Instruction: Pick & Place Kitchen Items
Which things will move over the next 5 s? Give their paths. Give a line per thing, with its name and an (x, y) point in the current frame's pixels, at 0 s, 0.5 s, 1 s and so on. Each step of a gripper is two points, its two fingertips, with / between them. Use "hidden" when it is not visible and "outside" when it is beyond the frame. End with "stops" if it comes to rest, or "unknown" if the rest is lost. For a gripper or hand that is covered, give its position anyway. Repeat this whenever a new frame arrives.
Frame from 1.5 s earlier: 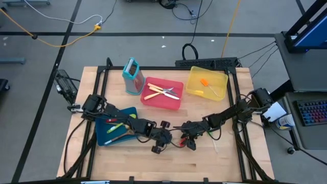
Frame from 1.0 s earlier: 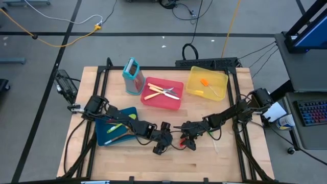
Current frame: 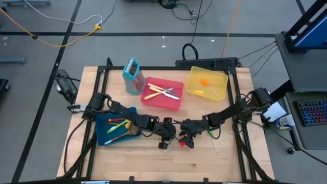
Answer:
green silicone brush: (169, 140) (171, 138) (173, 137) (185, 121) (198, 105) (204, 94) (205, 87) stops
robot's left gripper: (174, 134)/(173, 136) (176, 131)/(176, 134) (177, 130)/(177, 132) (178, 130)/(178, 132) (178, 133)/(178, 135) (178, 133)/(178, 136) (178, 133)/(178, 136) (179, 134)/(179, 136) (178, 135)/(179, 137) (176, 139)/(177, 143) (176, 141)/(177, 149)
robot's right gripper: (178, 141)/(179, 136) (180, 140)/(180, 136) (181, 137)/(181, 137) (181, 137)/(181, 137) (188, 115)/(188, 115) (209, 81)/(209, 81) (208, 80)/(209, 80) (207, 83)/(207, 82) (204, 80)/(207, 78) (192, 86)/(194, 82) (187, 105)/(188, 99)

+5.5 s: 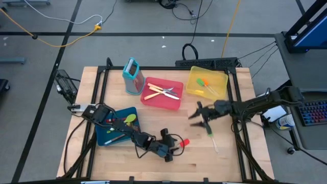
red silicone spatula: (177, 147) (178, 146) (178, 145) (180, 144) (181, 142) (179, 141) (179, 140) (179, 139) (183, 129) (197, 100) (204, 83)
robot's left gripper: (175, 140)/(177, 148) (176, 139)/(177, 144) (176, 138)/(177, 142) (176, 137)/(177, 142) (175, 139)/(176, 144) (175, 140)/(176, 144) (177, 139)/(178, 144) (179, 139)/(179, 141) (177, 136)/(178, 141) (176, 137)/(177, 141) (176, 139)/(176, 144)
robot's right gripper: (189, 124)/(187, 118) (188, 142)/(186, 136) (181, 148)/(179, 141) (189, 144)/(188, 137) (195, 139)/(195, 133) (193, 137)/(193, 134) (189, 137)/(189, 136) (188, 138)/(188, 138) (188, 131)/(188, 131) (204, 98)/(204, 98) (212, 87)/(212, 87)

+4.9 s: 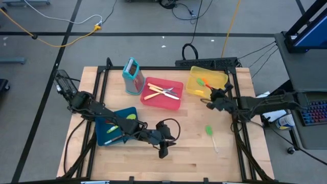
red silicone spatula: (204, 83) (204, 85) (202, 90) stops
robot's right gripper: (211, 87)/(212, 87) (212, 89)/(213, 88) (211, 91)/(213, 88) (209, 87)/(213, 83) (203, 100)/(204, 97) (200, 127)/(199, 124) (193, 126)/(192, 122) (192, 136)/(190, 130) (200, 148)/(197, 143) (197, 150)/(195, 144) (211, 128)/(213, 125)

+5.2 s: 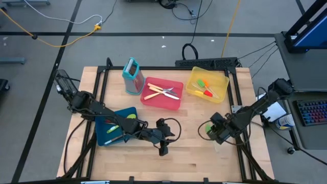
green silicone spatula: (212, 139) (212, 138) (212, 138) (212, 137) hidden hidden hidden hidden (207, 85) stops
robot's left gripper: (176, 136)/(176, 141) (176, 135)/(176, 140) (176, 135)/(176, 140) (176, 135)/(176, 140) (176, 135)/(176, 140) (176, 135)/(177, 140) (177, 133)/(178, 137) (177, 131)/(179, 135) (177, 131)/(179, 135) (177, 131)/(179, 135) (174, 129)/(175, 134)
robot's right gripper: (212, 127)/(215, 124) (208, 129)/(211, 127) (207, 131)/(209, 129) (206, 132)/(208, 130) (203, 132)/(203, 131) (202, 103)/(203, 102) (207, 83)/(207, 82) (209, 81)/(209, 80) (200, 78)/(200, 78) (201, 81)/(203, 79) (199, 80)/(202, 76)

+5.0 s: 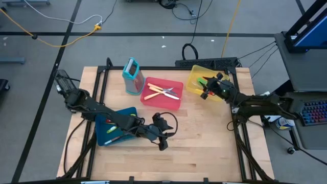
robot's left gripper: (174, 129)/(175, 134) (155, 119)/(156, 124) (131, 104)/(132, 110) (120, 99)/(122, 104) (116, 102)/(118, 106) (123, 114)/(122, 119) (123, 111)/(123, 116) (125, 106)/(125, 110) (127, 103)/(127, 107) stops
robot's right gripper: (199, 80)/(202, 76) (199, 90)/(200, 87) (214, 96)/(214, 95) (210, 98)/(210, 98) (209, 95)/(209, 95) (209, 95)/(209, 95) (209, 95)/(209, 95) (211, 98)/(211, 98) (212, 99)/(212, 99) (211, 100)/(211, 100) (207, 101)/(207, 101)

